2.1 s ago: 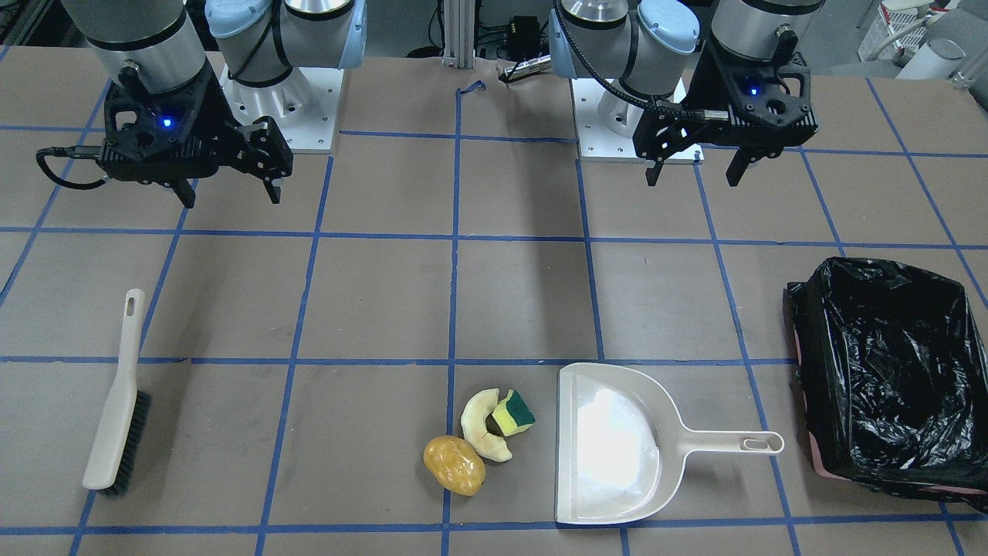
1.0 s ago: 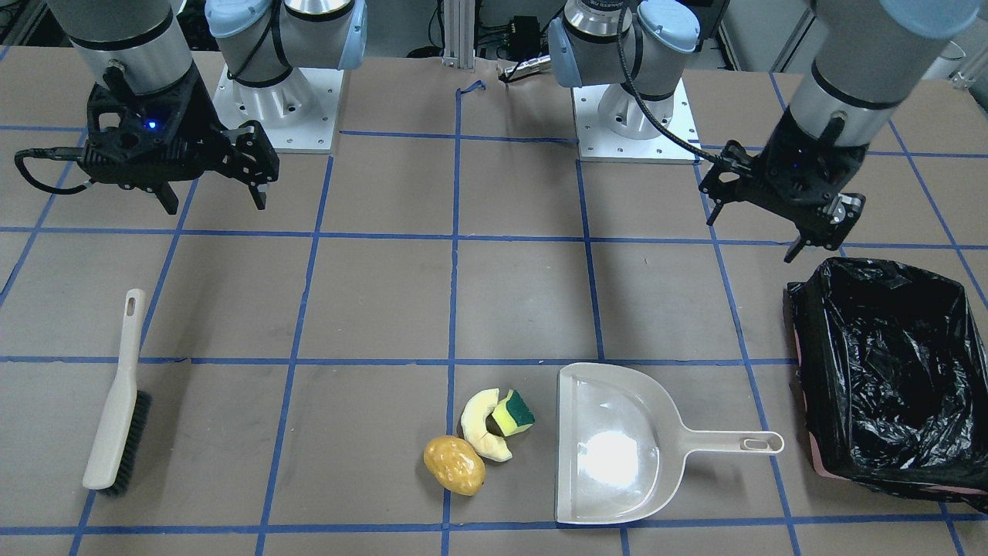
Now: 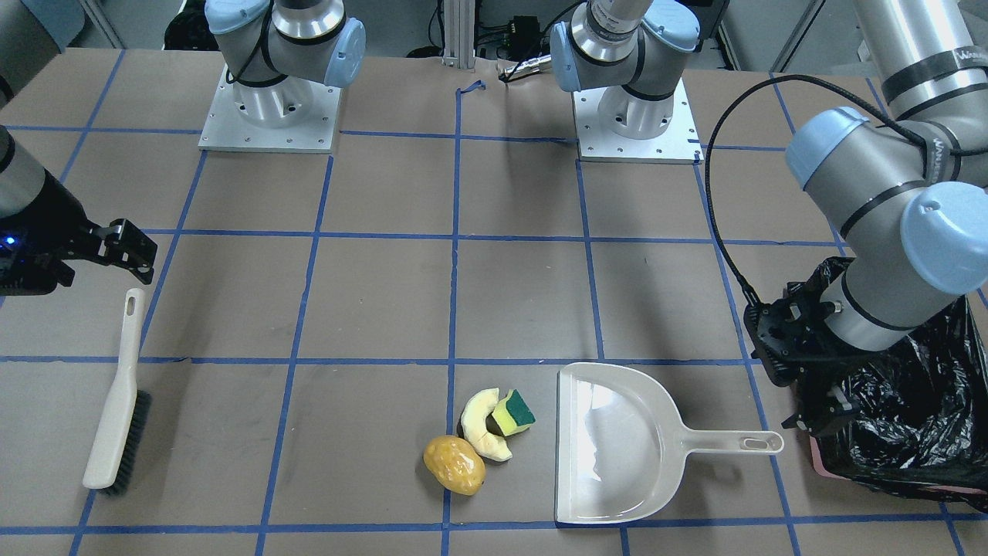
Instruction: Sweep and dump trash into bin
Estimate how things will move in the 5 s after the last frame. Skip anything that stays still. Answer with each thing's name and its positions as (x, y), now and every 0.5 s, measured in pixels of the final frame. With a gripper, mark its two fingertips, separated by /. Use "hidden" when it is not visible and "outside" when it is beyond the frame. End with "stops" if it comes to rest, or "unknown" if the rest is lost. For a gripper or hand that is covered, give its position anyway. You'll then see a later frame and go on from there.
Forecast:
white hand brush: (119, 402) (119, 402) (119, 402) (119, 402) (119, 402) (119, 402) (119, 402) (120, 399) (121, 396) (148, 399) (219, 407)
robot's left gripper: (784, 422)/(754, 358) (759, 452)/(746, 388) (745, 471)/(733, 408) (744, 476)/(728, 413) (745, 475)/(729, 413) (749, 472)/(732, 411) (743, 463)/(731, 421) (739, 453)/(733, 430) stops
robot's right gripper: (150, 279)/(76, 280) (149, 313)/(78, 321) (146, 320)/(81, 327) (148, 325)/(89, 330) (152, 330)/(101, 331) (154, 330)/(109, 330) (156, 327)/(116, 328) (153, 326)/(126, 326) (149, 321)/(133, 321) (165, 322)/(148, 322) (240, 331)/(223, 332)

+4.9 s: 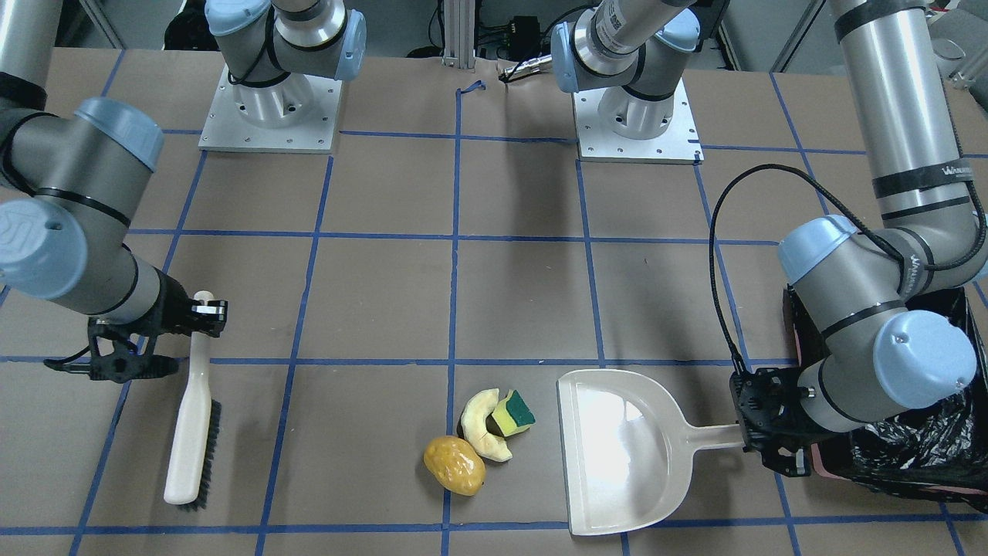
white hand brush: (195, 408) (278, 406) (328, 408) (375, 410) (416, 412) (450, 413) (483, 415) (518, 410) (552, 404) (569, 398) (559, 394)
orange-brown potato: (454, 465) (454, 465) (454, 465) (455, 465) (462, 468) (480, 477) (498, 486) (517, 496) (537, 506) (547, 509) (543, 501)
pale yellow curved fruit slice: (482, 426) (482, 426) (482, 426) (482, 426) (488, 427) (503, 429) (519, 431) (548, 436) (579, 443) (597, 446) (597, 446)
yellow-green sponge: (513, 412) (513, 412) (513, 412) (513, 412) (517, 413) (528, 415) (539, 417) (569, 431) (601, 446) (621, 456) (622, 456)
robot's right gripper: (214, 330)/(196, 331) (301, 329)/(284, 329) (384, 331)/(368, 330) (420, 337)/(405, 334) (445, 332)/(430, 330) (470, 332)/(455, 329) (515, 340)/(500, 336) (547, 338)/(533, 334) (579, 330)/(564, 327) (612, 319)/(597, 317) (632, 306)/(616, 303)

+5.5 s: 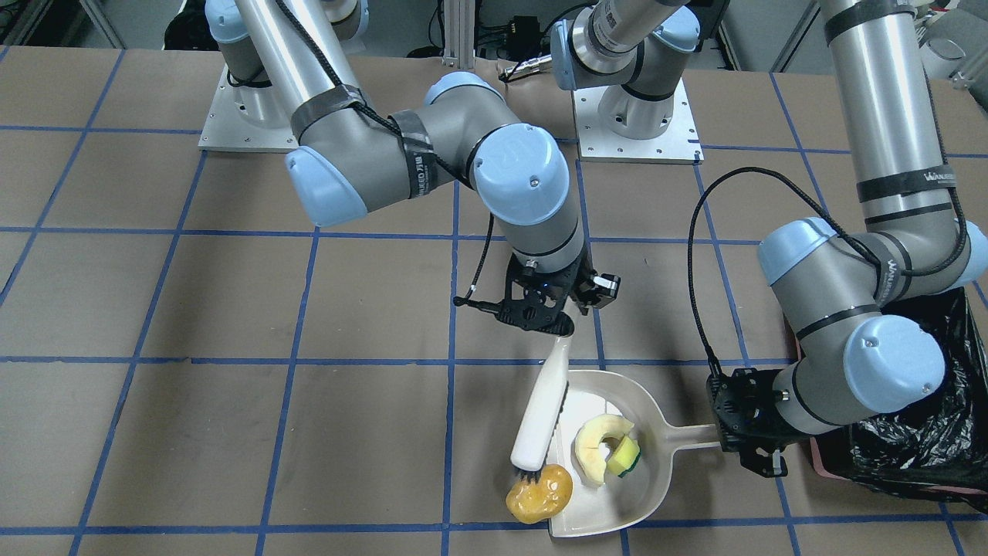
white hand brush: (548, 389) (502, 430) (460, 467) (481, 455) (503, 442) (524, 431) (543, 420) (558, 410) (499, 414) (440, 418) (295, 414)
white dustpan: (624, 449) (624, 449) (624, 449) (625, 449) (626, 448) (627, 448) (627, 448) (627, 448) (628, 449) (630, 451) (665, 442)
orange-brown potato: (539, 493) (540, 492) (541, 491) (546, 488) (552, 486) (564, 487) (581, 490) (598, 493) (599, 495) (600, 497) (636, 489)
pale yellow curved fruit slice: (597, 446) (599, 446) (601, 445) (602, 444) (604, 444) (607, 443) (610, 441) (613, 440) (614, 441) (614, 442) (647, 431)
yellow-green sponge: (624, 456) (624, 456) (625, 456) (627, 455) (629, 454) (633, 451) (639, 444) (644, 439) (645, 439) (647, 440) (680, 428)
robot's left gripper: (724, 448)/(718, 426) (724, 448)/(718, 425) (728, 447)/(721, 425) (731, 445)/(725, 422) (731, 445)/(725, 422) (731, 445)/(725, 422) (732, 445)/(726, 422) (732, 445)/(725, 423) (732, 445)/(726, 423) (736, 446)/(729, 423) (763, 437)/(754, 414)
robot's right gripper: (586, 307)/(569, 304) (506, 348)/(489, 346) (478, 380)/(462, 379) (483, 381)/(467, 380) (510, 364)/(494, 364) (543, 347)/(528, 346) (576, 330)/(561, 329) (576, 329)/(561, 328) (548, 325)/(532, 323) (453, 327)/(436, 324) (273, 329)/(255, 326)

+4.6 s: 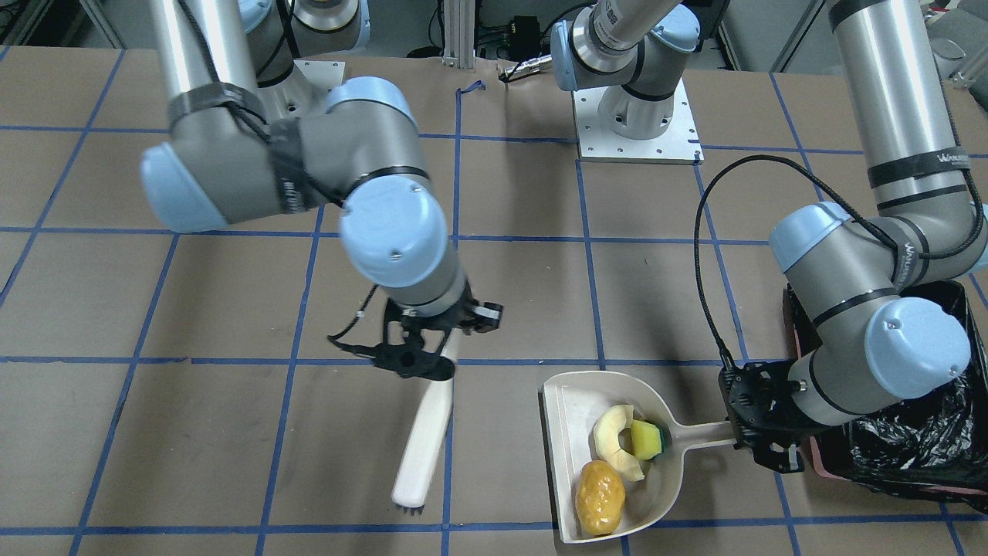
white hand brush: (431, 419) (271, 413) (158, 411) (137, 417) (116, 422) (112, 423) (112, 423) (114, 419) (118, 415) (121, 412) (124, 409)
white dustpan: (630, 451) (671, 440) (728, 418) (817, 374) (906, 331) (949, 308) (979, 284) (979, 282) (978, 283) (975, 288) (973, 292)
orange-brown potato: (601, 497) (642, 488) (705, 467) (809, 421) (913, 376) (958, 351) (976, 327) (966, 326) (946, 331) (915, 342) (885, 353)
pale yellow curved fruit slice: (614, 442) (652, 430) (708, 407) (799, 364) (889, 320) (935, 298) (965, 275) (966, 274) (955, 279) (933, 290) (912, 301)
yellow-green sponge: (647, 440) (686, 426) (742, 402) (832, 358) (921, 314) (966, 290) (986, 269) (986, 268) (980, 274) (964, 287) (949, 301)
robot's left gripper: (738, 446)/(731, 423) (771, 434)/(762, 410) (839, 403)/(827, 380) (929, 355)/(913, 333) outside outside outside outside outside outside outside
robot's right gripper: (425, 328)/(408, 325) (255, 329)/(237, 326) (175, 330)/(157, 328) (145, 342)/(129, 340) (150, 346)/(134, 344) (148, 345)/(131, 345) (146, 344)/(129, 343) (147, 342)/(130, 341) (148, 341)/(132, 340) (150, 339)/(132, 338) (156, 338)/(119, 335)

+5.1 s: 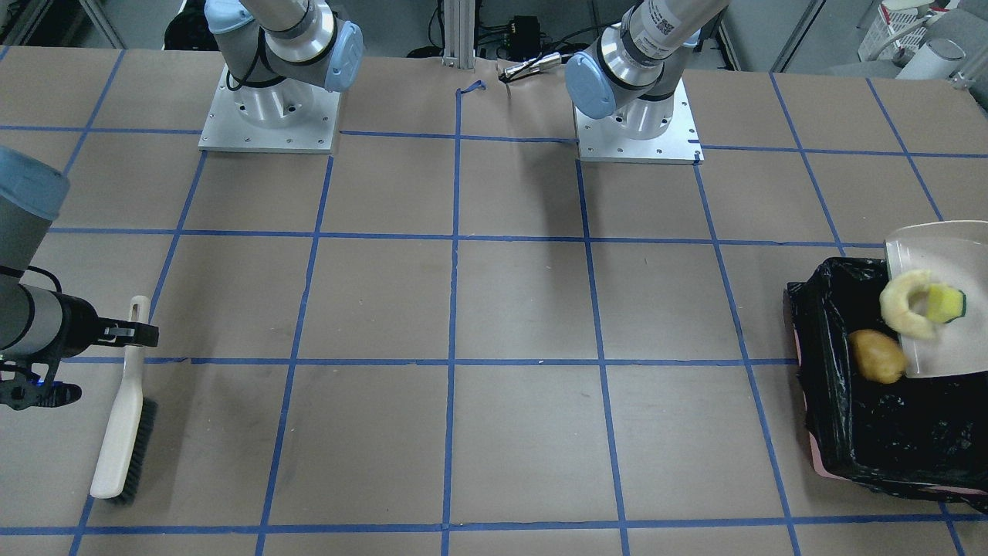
white dustpan: (973, 293) (967, 293) (950, 297) (909, 313) (827, 362) (725, 427) (681, 442) (658, 438) (647, 436) stops
orange-brown potato: (877, 355) (865, 372) (857, 383) (857, 383) hidden hidden hidden hidden hidden hidden hidden
pale yellow curved fruit slice: (906, 304) (871, 326) (848, 340) hidden hidden (848, 340) hidden hidden hidden hidden hidden
yellow-green sponge: (945, 304) (887, 307) (849, 309) hidden hidden (849, 309) hidden hidden hidden (849, 309) (849, 309)
robot's left gripper: outside outside outside outside (965, 372)/(954, 348) (842, 429)/(833, 404) (774, 453)/(766, 429) (754, 446)/(748, 423) (752, 446)/(746, 418) (799, 443)/(774, 375) (803, 343)/(756, 277)
robot's right gripper: (154, 340)/(112, 337) (121, 344)/(53, 337) (98, 300)/(20, 292) (165, 254)/(82, 253) (223, 243)/(143, 249) (240, 240)/(160, 248) (242, 238)/(163, 247) (255, 231)/(176, 241) (264, 223)/(186, 234) stops

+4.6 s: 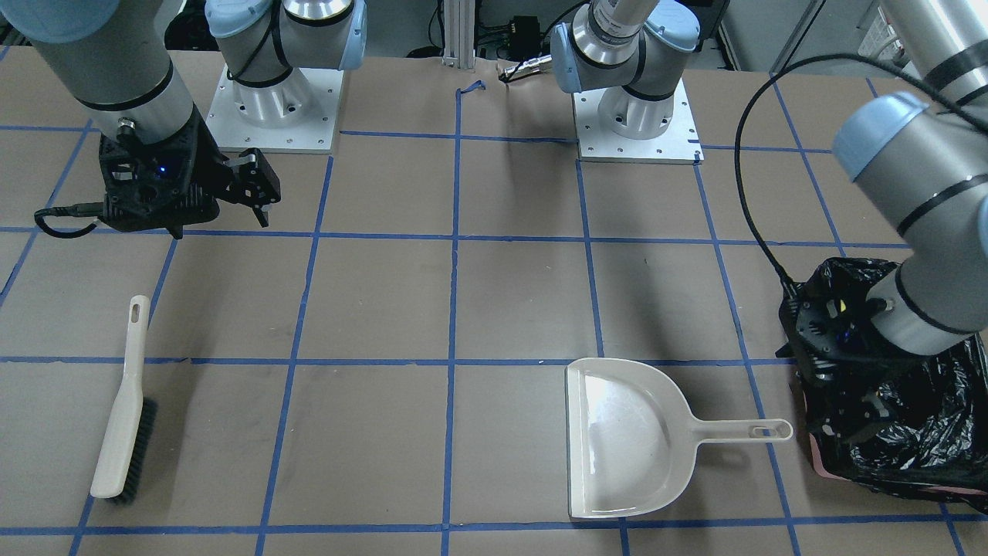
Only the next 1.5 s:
robot's left gripper: (804, 431)/(777, 363) (796, 329)/(745, 264) (734, 263)/(661, 222) (742, 220)/(663, 201)

